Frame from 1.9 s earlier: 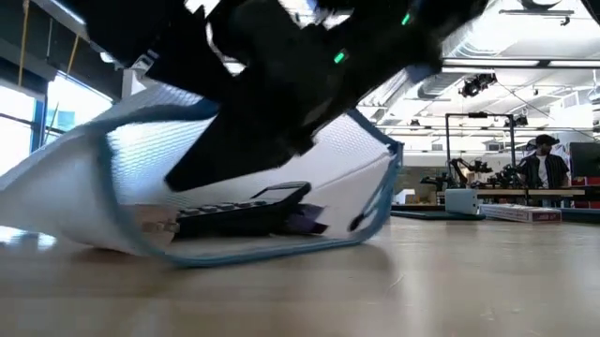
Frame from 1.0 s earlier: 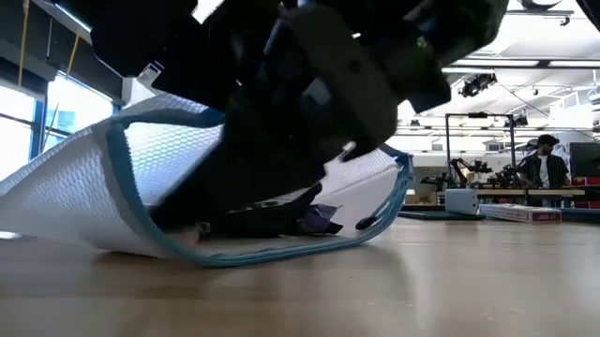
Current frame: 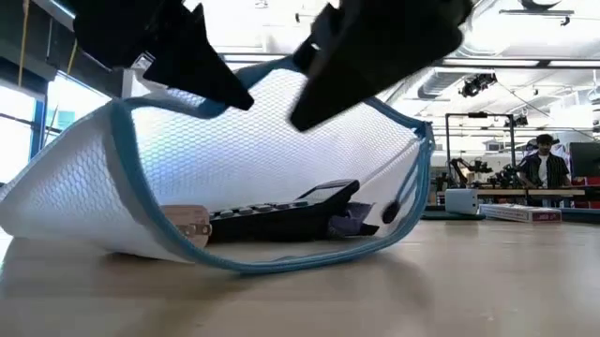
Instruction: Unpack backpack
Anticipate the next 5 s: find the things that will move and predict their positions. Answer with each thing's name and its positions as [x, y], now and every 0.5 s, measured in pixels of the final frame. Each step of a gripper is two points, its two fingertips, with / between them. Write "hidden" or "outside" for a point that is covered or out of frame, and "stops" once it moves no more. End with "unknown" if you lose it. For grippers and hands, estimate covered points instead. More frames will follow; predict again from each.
white mesh pouch with blue zipper: [220, 172] [223, 174] [223, 175] [225, 177] [225, 177] [225, 177] [223, 175] [216, 170] [211, 169] [192, 176] [174, 178]
pink wall charger: [182, 227] [182, 227] [182, 227] [182, 227] [182, 227] [182, 227] [188, 227] [218, 222] [269, 221] hidden hidden
black calculator: [279, 215] [279, 215] [279, 215] [279, 215] [279, 215] [279, 215] [279, 215] hidden hidden hidden [239, 213]
purple packet: [352, 220] [352, 221] [352, 222] [352, 223] [352, 223] [352, 223] [352, 223] hidden hidden hidden [296, 221]
grey-blue USB charger: [461, 201] [461, 201] [461, 201] [461, 201] [459, 201] [453, 189] [445, 83] hidden hidden hidden [318, 212]
robot's left gripper: [250, 90]/[250, 90] [250, 93]/[250, 93] [249, 95]/[249, 95] [253, 103]/[253, 103] [252, 104]/[252, 104] [252, 104]/[252, 104] [257, 101]/[257, 101] [268, 76]/[268, 76] [272, 63]/[272, 63] [256, 88]/[256, 88] [246, 101]/[246, 101]
robot's right gripper: [298, 119]/[298, 119] [428, 102]/[428, 102] [464, 122]/[469, 120] [448, 173]/[467, 170] [445, 208]/[460, 202] [445, 198]/[449, 196] [445, 40]/[437, 61] [348, 131]/[351, 139] [304, 171]/[321, 180] [324, 136]/[329, 148] [305, 193]/[314, 196]

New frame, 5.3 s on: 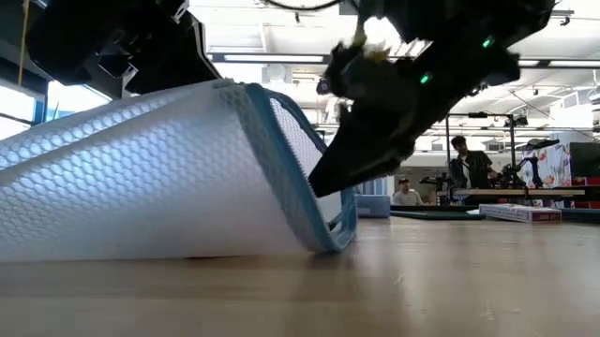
flat white and red box: [519, 213] [519, 213] [519, 213] [506, 217] [483, 218] [481, 218] [489, 218] [462, 218] [464, 218] [463, 218] [461, 192]
robot's left gripper: [245, 102]/[245, 102] [244, 103]/[244, 103] [244, 104]/[244, 104] [246, 105]/[246, 105] [245, 106]/[245, 106] [244, 108]/[244, 108] [245, 110]/[245, 110] [243, 112]/[243, 112] stops
robot's right gripper: [307, 187]/[313, 192] [431, 128]/[438, 128] [507, 200]/[516, 196] [494, 212]/[496, 212] [483, 196]/[491, 196] [464, 214]/[479, 212] [467, 203]/[481, 202] [451, 218]/[475, 221] [437, 197]/[465, 202] [444, 243]/[471, 236] [436, 197]/[451, 200]

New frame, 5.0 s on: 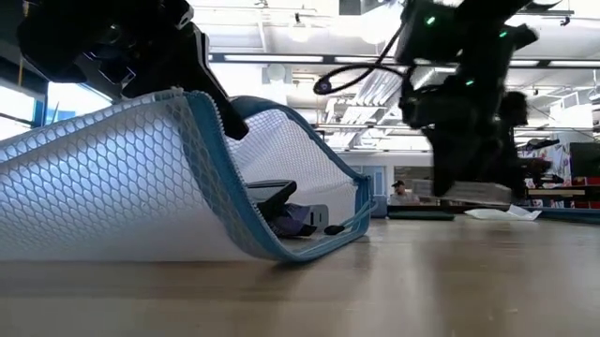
white mesh pouch with blue zipper: [176, 181] [201, 169] [193, 173] [190, 174] [193, 173] [189, 173] [192, 176] [195, 180] [192, 184] [194, 179] [192, 177]
pink wall charger: hidden hidden hidden hidden [232, 227] [236, 225] [234, 226] [232, 227] [223, 215] [234, 175] hidden
black calculator: [234, 213] [270, 213] [264, 213] [254, 212] [255, 210] [264, 206] [261, 209] [258, 213] [248, 214] [249, 214] [245, 217]
purple packet: [292, 220] [333, 219] [331, 215] [315, 215] [312, 220] [321, 220] [323, 220] [325, 221] [317, 221] [317, 221] hidden
grey-blue USB charger: [311, 219] [350, 216] [343, 202] [337, 210] [349, 220] [359, 219] [363, 220] [367, 220] [360, 220] [359, 219] hidden
flat white and red box: [461, 192] [353, 131] [277, 168] hidden hidden hidden hidden hidden hidden hidden [117, 231]
robot's left gripper: [244, 115]/[244, 115] [273, 75]/[273, 75] [260, 71]/[260, 71] [251, 81]/[251, 81] [250, 82]/[250, 82] [250, 75]/[250, 75] [250, 81]/[250, 81] [244, 91]/[244, 91] [241, 96]/[241, 96] [243, 93]/[243, 93] [248, 60]/[248, 60]
robot's right gripper: [436, 197]/[451, 200] [318, 104]/[321, 153] [222, 154]/[251, 157] [249, 124]/[268, 112] [256, 167]/[243, 181] [200, 183]/[210, 174] [281, 126]/[269, 134] [238, 189]/[235, 179] [223, 247]/[224, 219] [229, 200]/[231, 193] [237, 168]/[252, 154]

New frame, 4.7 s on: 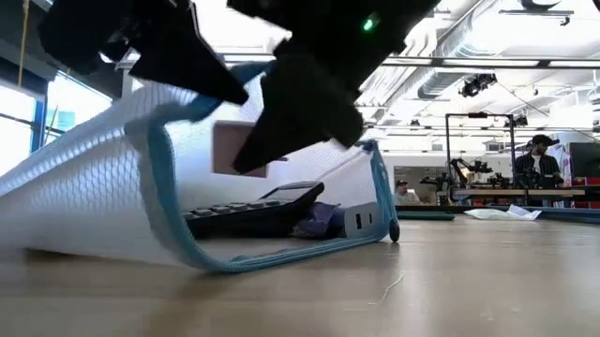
white mesh pouch with blue zipper: [195, 176] [189, 178] [184, 176] [182, 177] [180, 178] [176, 179] [172, 179] [165, 182] [157, 187] stops
black calculator: [249, 214] [242, 219] [220, 224] [217, 224] [209, 225] [198, 225] [187, 225] [180, 225] [175, 224] [172, 223] [179, 223]
grey-blue USB charger: [358, 219] hidden hidden hidden hidden hidden hidden hidden hidden [248, 217] [257, 217]
flat white and red box: hidden [117, 231] [94, 242] [90, 243] [83, 244] [74, 245] [65, 247] hidden hidden hidden hidden
robot's left gripper: [245, 77]/[245, 77] [244, 68]/[244, 68] [238, 76]/[238, 76] [237, 80]/[237, 80] [237, 83]/[237, 83] [236, 83]/[236, 83] [236, 83]/[236, 83] [235, 84]/[235, 84] [209, 117]/[209, 117] [207, 120]/[207, 120] [221, 118]/[221, 118]
robot's right gripper: [240, 159]/[244, 151] [236, 175]/[257, 158] [285, 191]/[286, 166] [313, 224]/[323, 201] [307, 216]/[312, 206] [272, 179]/[277, 171] [309, 197]/[311, 191] [244, 183]/[250, 178] [335, 169]/[334, 162] [413, 108]/[416, 101] [494, 189]/[499, 185]

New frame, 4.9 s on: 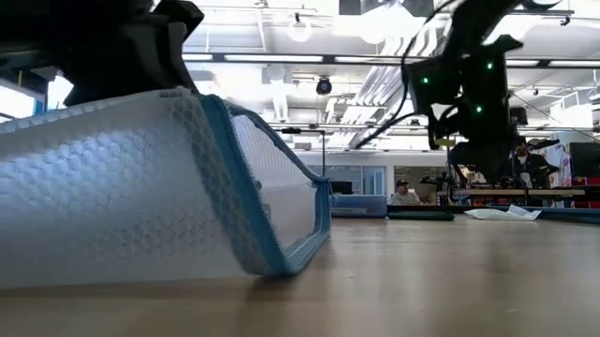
white mesh pouch with blue zipper: [153, 189] [157, 190] [159, 190] [159, 190] [159, 190] [167, 186] [187, 178] [196, 173] [190, 177] [185, 173] [185, 174]
black calculator: [176, 223] [187, 223] [189, 223] [190, 223] [190, 223] [206, 222] [246, 219] [256, 218] [222, 222] [227, 207] [250, 208]
grey-blue USB charger: [255, 217] [264, 217] [266, 217] [267, 217] [267, 217] [283, 217] [323, 218] [347, 218] hidden hidden [336, 221]
soft greenish-white packet: [502, 213] [502, 213] [497, 212] [493, 211] [494, 211] [461, 183] [375, 110] [323, 66] hidden hidden hidden
robot's left gripper: [216, 120]/[216, 120] [224, 122]/[224, 122] [225, 121]/[225, 121] [226, 121]/[226, 121] [226, 121]/[226, 121] [227, 120]/[227, 120] [245, 82]/[245, 82] [247, 38]/[247, 38] [233, 39]/[233, 39] [225, 55]/[225, 55] [231, 54]/[231, 54]
robot's right gripper: [492, 182]/[495, 178] [470, 202]/[489, 198] [480, 207]/[509, 201] [482, 225]/[497, 221] [501, 222]/[501, 222] [476, 210]/[476, 210] [434, 80]/[434, 80] [249, 132]/[249, 132] [248, 147]/[251, 142] [260, 150]/[264, 129] [268, 114]/[256, 118]

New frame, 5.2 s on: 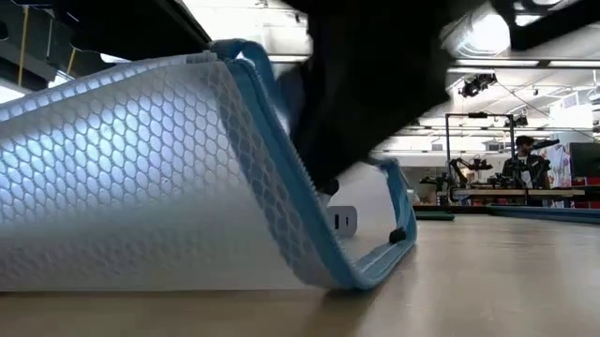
white mesh pouch with blue zipper: [187, 176] [179, 176] [180, 174] [172, 174] [166, 176] [155, 182] [142, 190] [132, 189] [144, 186] [170, 182] [189, 180]
black calculator: [258, 217] [234, 219] [230, 219] [208, 222] [162, 237] [120, 246] [96, 246] [92, 243] [122, 236] [192, 222] [244, 211]
grey-blue USB charger: [336, 221] [319, 213] [320, 217] [315, 211] hidden hidden hidden hidden hidden hidden [307, 215]
robot's left gripper: [231, 53]/[231, 53] [230, 55]/[230, 55] [227, 60]/[227, 60] [222, 64]/[222, 64] [219, 67]/[219, 67] [181, 83]/[181, 83] [136, 130]/[136, 130] [144, 123]/[144, 123] [159, 122]/[159, 122] [219, 100]/[219, 100] [222, 98]/[222, 98]
robot's right gripper: [288, 200]/[281, 201] [210, 163]/[210, 163] [284, 172]/[284, 172] [248, 189]/[248, 189] [297, 187]/[297, 187] [257, 199]/[257, 199] [296, 178]/[296, 178] [276, 156]/[278, 139] [269, 199]/[269, 195] [359, 209]/[359, 208] [351, 172]/[344, 149]

